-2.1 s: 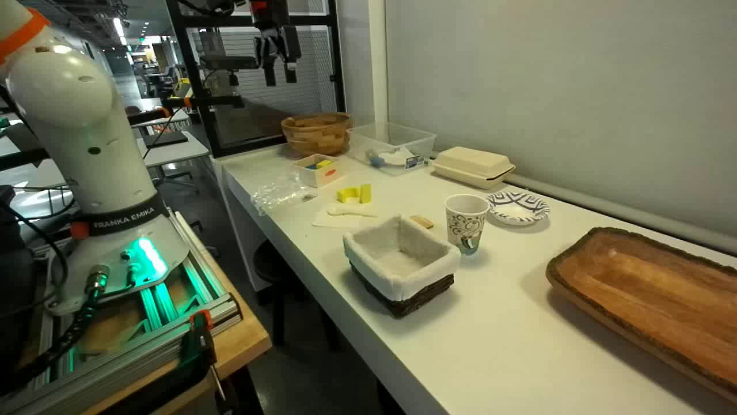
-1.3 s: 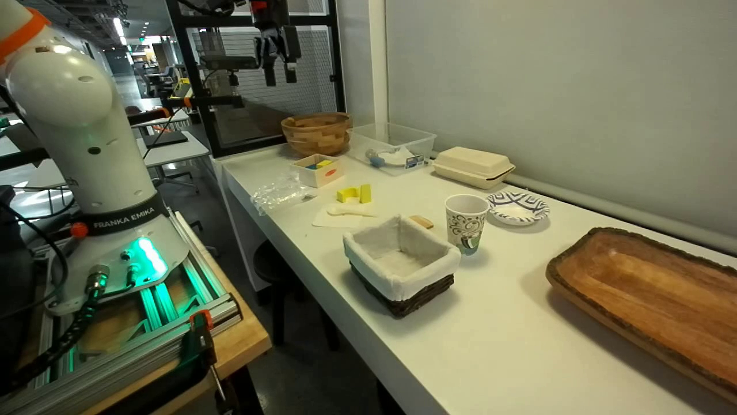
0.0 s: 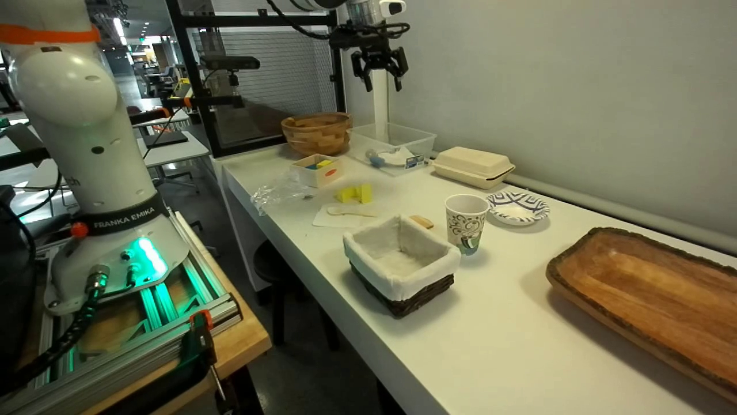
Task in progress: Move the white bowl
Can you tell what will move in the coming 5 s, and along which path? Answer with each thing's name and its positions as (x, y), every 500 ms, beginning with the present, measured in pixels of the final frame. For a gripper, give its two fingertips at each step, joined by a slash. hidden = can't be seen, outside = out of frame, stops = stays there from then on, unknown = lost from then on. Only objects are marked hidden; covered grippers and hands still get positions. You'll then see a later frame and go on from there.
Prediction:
gripper: (400, 90)/(372, 91) (430, 100)/(404, 100) (429, 96)/(403, 96) (448, 108)/(423, 108) (467, 127)/(443, 125) (480, 135)/(456, 131) (485, 141)/(462, 137) (488, 149)/(465, 144) (489, 153)/(466, 147) (489, 155)/(465, 152) (475, 161)/(452, 157)

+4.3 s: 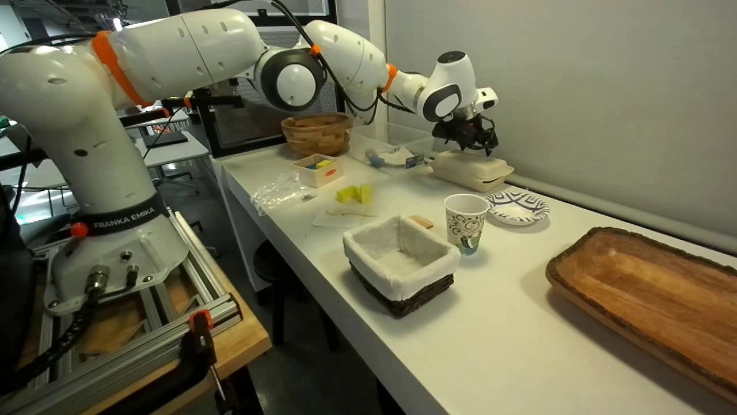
cream clamshell takeout container: (471, 169) (468, 172) (466, 175) (464, 176) (464, 176) (464, 176) (464, 176) (464, 176) (464, 176) (463, 176) (456, 180)
gripper: (489, 154)/(465, 149) (484, 158)/(460, 155) (467, 163)/(444, 158) (463, 163)/(442, 156) (459, 151)/(442, 143) (457, 153)/(445, 145) (445, 163)/(444, 155) (442, 161)/(449, 153) (443, 163)/(451, 155) (442, 165)/(449, 157) (436, 167)/(438, 162)

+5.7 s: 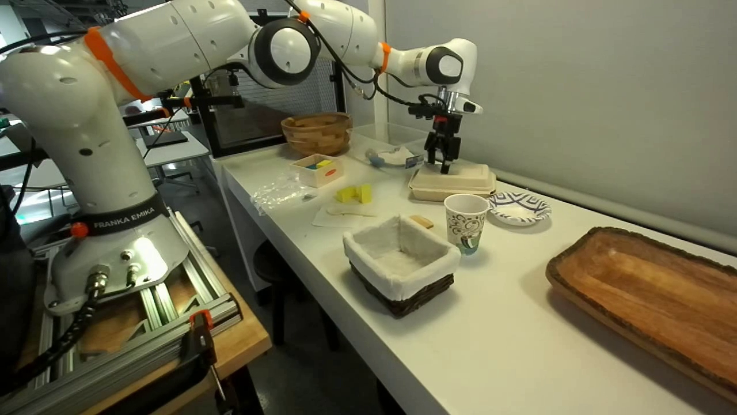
gripper: (445, 173)/(431, 168) (453, 175)/(430, 168) (449, 174)/(420, 165) (441, 162)/(414, 153) (450, 152)/(426, 144) (469, 155)/(449, 149) (483, 167)/(471, 160) (483, 176)/(472, 167) (476, 175)/(459, 166) (470, 174)/(446, 166) (464, 171)/(437, 166)

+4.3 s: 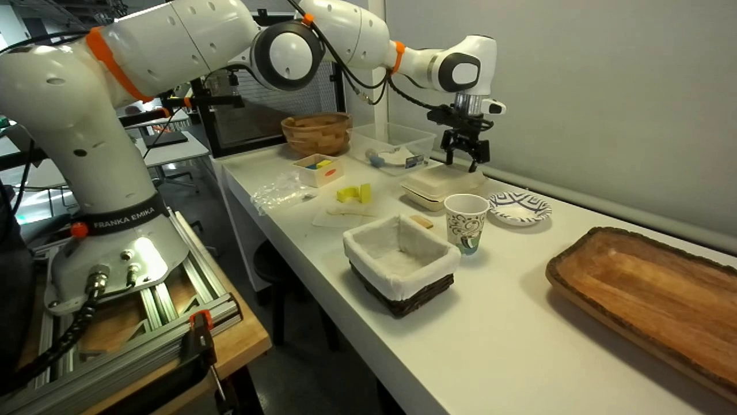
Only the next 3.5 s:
gripper: (472, 175)/(450, 166) (466, 172)/(440, 166) (459, 168)/(431, 165) (450, 168)/(423, 166) (439, 169)/(416, 169) (448, 144)/(423, 147) (445, 104)/(413, 106) (432, 93)/(399, 93)

